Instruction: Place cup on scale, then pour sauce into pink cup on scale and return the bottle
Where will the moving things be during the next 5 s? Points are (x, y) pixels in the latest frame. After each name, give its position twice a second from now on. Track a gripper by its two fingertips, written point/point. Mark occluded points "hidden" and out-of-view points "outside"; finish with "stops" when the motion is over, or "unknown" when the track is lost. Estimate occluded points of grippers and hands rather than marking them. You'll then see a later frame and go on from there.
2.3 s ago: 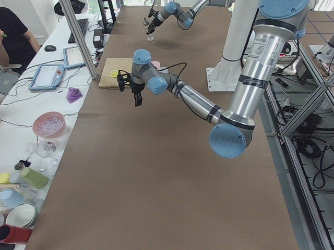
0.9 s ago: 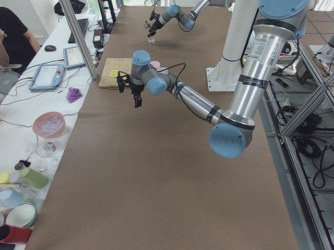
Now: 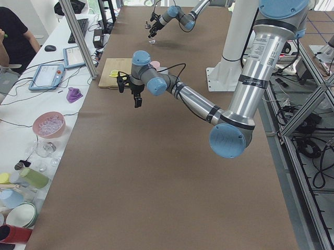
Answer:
robot's left gripper: (136, 107)/(134, 95) (136, 107)/(134, 95) (136, 107)/(134, 95) (136, 107)/(134, 95) (137, 108)/(134, 95) (137, 108)/(134, 96) (137, 109)/(134, 96) (137, 109)/(134, 97) (133, 111)/(131, 99) (119, 127)/(119, 114) (117, 155)/(120, 139)
robot's right gripper: (150, 37)/(151, 32) (150, 37)/(151, 32) (150, 37)/(151, 31) (153, 36)/(154, 30) (156, 35)/(157, 29) (163, 30)/(163, 25) (169, 20)/(169, 15) (168, 7)/(168, 3) (161, 4)/outside (157, 3)/outside (163, 6)/(163, 2)

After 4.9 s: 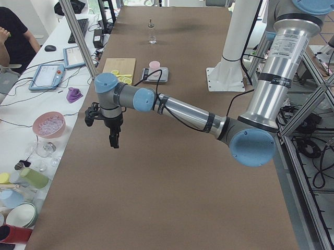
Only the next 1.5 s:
robot's left gripper: (117, 147)/(119, 132) (124, 172)/(125, 155) (127, 181)/(128, 163) (129, 179)/(130, 162)

